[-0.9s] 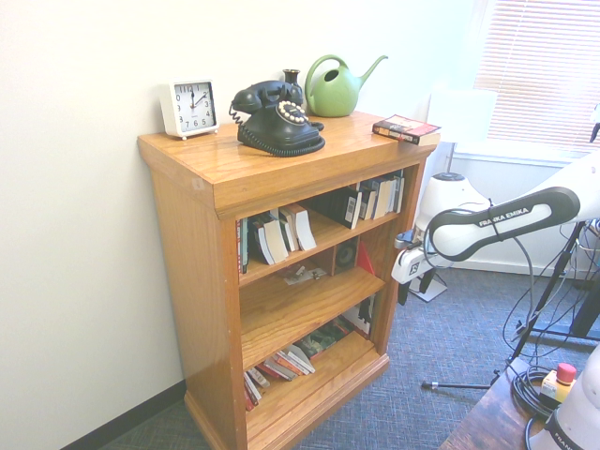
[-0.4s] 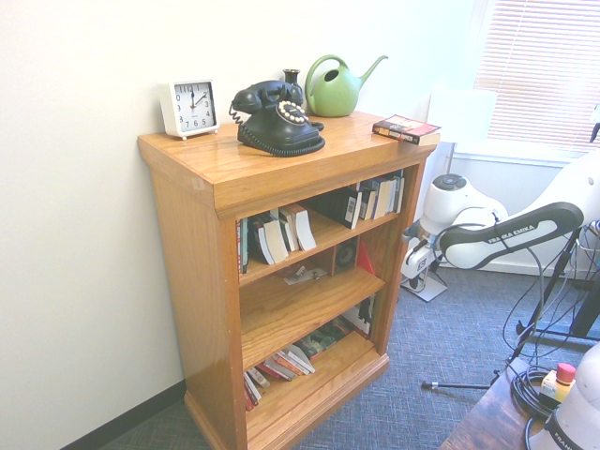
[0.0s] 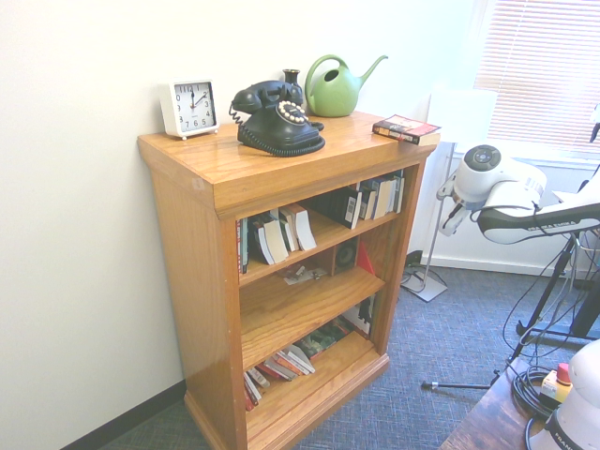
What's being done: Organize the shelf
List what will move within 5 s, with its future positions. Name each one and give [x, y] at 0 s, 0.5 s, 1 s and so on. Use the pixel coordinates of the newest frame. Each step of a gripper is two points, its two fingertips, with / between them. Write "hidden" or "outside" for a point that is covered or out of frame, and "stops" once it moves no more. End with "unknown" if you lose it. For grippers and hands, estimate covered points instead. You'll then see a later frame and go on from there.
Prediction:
red and black paperback book: [406, 130] [406, 130] [406, 130] [406, 130] [406, 130] [406, 130] [406, 130] [407, 125] [401, 152] [393, 188] [385, 223]
robot gripper: [447, 233]/[466, 213] [456, 179]/[467, 153] [449, 158]/[455, 129] [431, 154]/[436, 125] [423, 150]/[427, 125] [421, 145]/[424, 126] [419, 141]/[421, 128] [420, 134]/[422, 123] [413, 161]/[416, 150] [404, 195]/[408, 185] [395, 230]/[400, 220]

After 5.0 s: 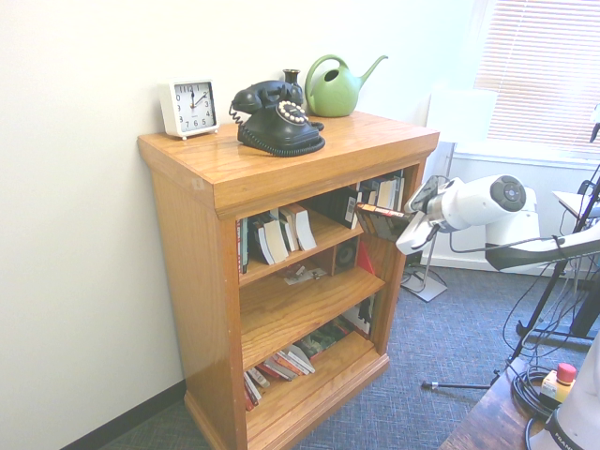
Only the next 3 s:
red and black paperback book: [385, 223] [353, 232] [331, 236] [324, 233] [318, 230] stops
robot gripper: [395, 230]/[400, 220] [358, 238]/[365, 230] [333, 241]/[340, 234] [325, 236]/[332, 229] [316, 230]/[324, 225] [311, 228]/[320, 223] [306, 233]/[328, 221]

